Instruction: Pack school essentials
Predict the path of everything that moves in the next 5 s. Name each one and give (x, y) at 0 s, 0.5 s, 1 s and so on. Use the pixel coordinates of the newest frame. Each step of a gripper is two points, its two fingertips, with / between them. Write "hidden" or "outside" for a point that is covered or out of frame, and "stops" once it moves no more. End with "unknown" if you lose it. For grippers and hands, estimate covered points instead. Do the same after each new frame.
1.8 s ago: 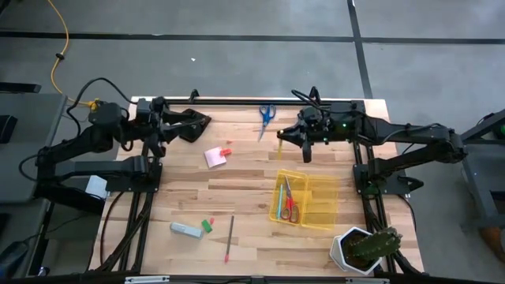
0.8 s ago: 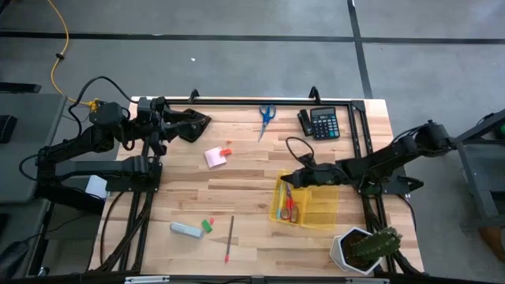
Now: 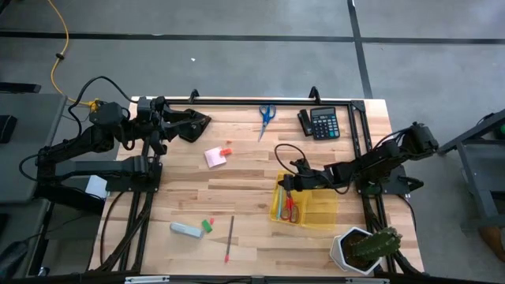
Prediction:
robot's left gripper: (192, 115)/(192, 122) (192, 115)/(192, 122) (192, 114)/(192, 121) (191, 113)/(191, 121) (192, 113)/(192, 120) (222, 130)/(226, 134) (228, 146)/(232, 151) (226, 147)/(230, 153) (225, 150)/(227, 156) (225, 152)/(227, 154) (227, 135)/(228, 137)
robot's right gripper: (278, 184)/(280, 184) (278, 178)/(282, 177) (286, 137)/(287, 131) (285, 130)/(287, 121) (285, 131)/(287, 122) (285, 132)/(287, 123) (285, 130)/(288, 121) stops

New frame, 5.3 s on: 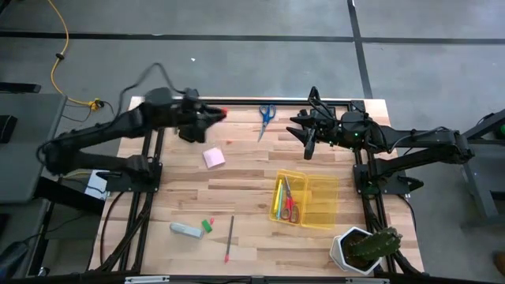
orange highlighter: (224, 113) (218, 116) (216, 123) (233, 148) (247, 168) (248, 168) (249, 167) (253, 161) (269, 140) (272, 134) (272, 132)
robot's left gripper: (225, 113)/(226, 116) (213, 116)/(212, 119) (221, 125)/(220, 127) (242, 162)/(240, 163) (250, 170)/(249, 171) (253, 167)/(252, 168) (253, 167)/(252, 168) (251, 158)/(248, 159) (222, 107)/(218, 111) (198, 103)/(199, 107) (219, 124)/(219, 128)
robot's right gripper: (286, 127)/(289, 119) (286, 127)/(289, 119) (274, 137)/(276, 128) (258, 160)/(258, 150) (253, 168)/(252, 158) (254, 171)/(252, 162) (253, 167)/(253, 166) (257, 162)/(257, 162) (278, 136)/(278, 136) (274, 133)/(274, 133) (275, 132)/(275, 132)

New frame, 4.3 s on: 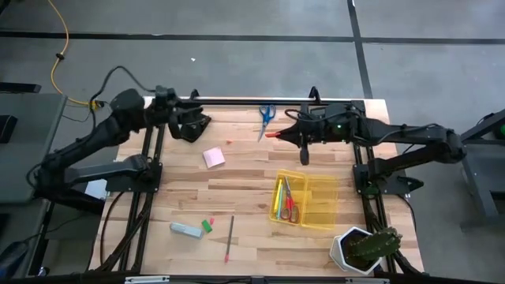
orange highlighter: (272, 135) (272, 132) (271, 133) (303, 180) (301, 193) stops
robot's left gripper: (202, 104)/(203, 109) (216, 120)/(217, 124) (219, 124)/(219, 129) (220, 125)/(220, 130) (220, 125)/(220, 130) (220, 125)/(220, 130) (220, 125)/(220, 130) (220, 125)/(220, 130) (215, 133)/(215, 138) stops
robot's right gripper: (276, 135)/(276, 135) (275, 132)/(275, 132) (275, 134)/(275, 134) (305, 180)/(305, 180) (302, 193)/(302, 193) (301, 197)/(301, 197) (301, 198)/(301, 196) (300, 186)/(299, 179) (277, 148)/(278, 140) (263, 151)/(264, 142) (264, 151)/(264, 142)

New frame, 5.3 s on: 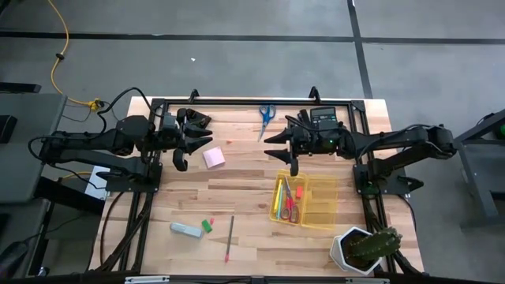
dark pencil with pink eraser: (230, 238) (230, 238) (230, 238) (231, 236) (238, 226) (237, 218) (236, 213) (235, 209) (216, 175) (208, 149) (223, 145)
robot's left gripper: (212, 133)/(212, 138) (227, 156)/(227, 162) (225, 215)/(231, 221) (233, 225)/(239, 231) (231, 220)/(237, 227) (231, 218)/(235, 226) (231, 219)/(231, 220) (228, 217)/(228, 217) (209, 173)/(209, 173) (206, 153)/(206, 153) (218, 150)/(218, 150)

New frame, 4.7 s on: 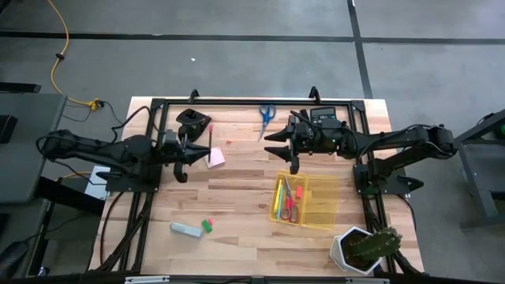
dark pencil with pink eraser: (210, 145) (231, 145) (244, 144) (256, 144) (238, 184) (228, 193) (223, 182) (221, 179) (221, 179) (220, 178) (218, 161)
robot's left gripper: (211, 150)/(211, 150) (230, 152)/(230, 152) (253, 153)/(253, 153) (255, 150)/(255, 150) (254, 152)/(254, 152) (243, 150)/(243, 150) (234, 158)/(235, 161) (232, 164)/(236, 171) (234, 167)/(238, 173) (235, 168)/(236, 169) (235, 152)/(235, 152)
robot's right gripper: (264, 148)/(264, 139) (259, 147)/(260, 138) (254, 144)/(254, 136) (254, 147)/(254, 140) (254, 143)/(254, 143) (254, 143)/(254, 143) (269, 130)/(269, 130) stops

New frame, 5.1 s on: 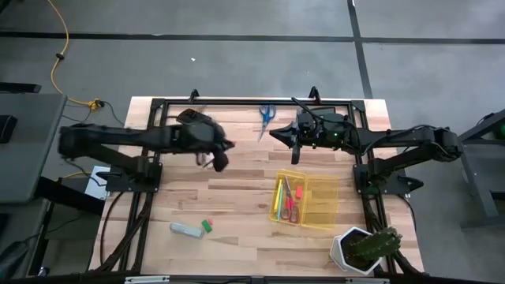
dark pencil with pink eraser: (218, 157) (216, 148) (226, 146) (246, 151) (256, 148) (259, 147) (279, 149) (289, 146) (290, 170) (288, 192) (285, 196)
robot's left gripper: (233, 145)/(233, 145) (220, 131)/(220, 131) (230, 131)/(230, 131) (251, 135)/(251, 135) (262, 132)/(262, 132) (261, 131)/(261, 133) (222, 126)/(222, 134) (194, 120)/(194, 128) stops
robot's right gripper: (269, 133)/(269, 133) (269, 132)/(269, 132) (261, 142)/(262, 139) (251, 155)/(251, 146) (251, 153)/(251, 147) (252, 150)/(252, 150) (276, 147)/(276, 147) (287, 146)/(287, 146) (281, 180)/(281, 180) (283, 195)/(283, 195) (283, 198)/(284, 198)

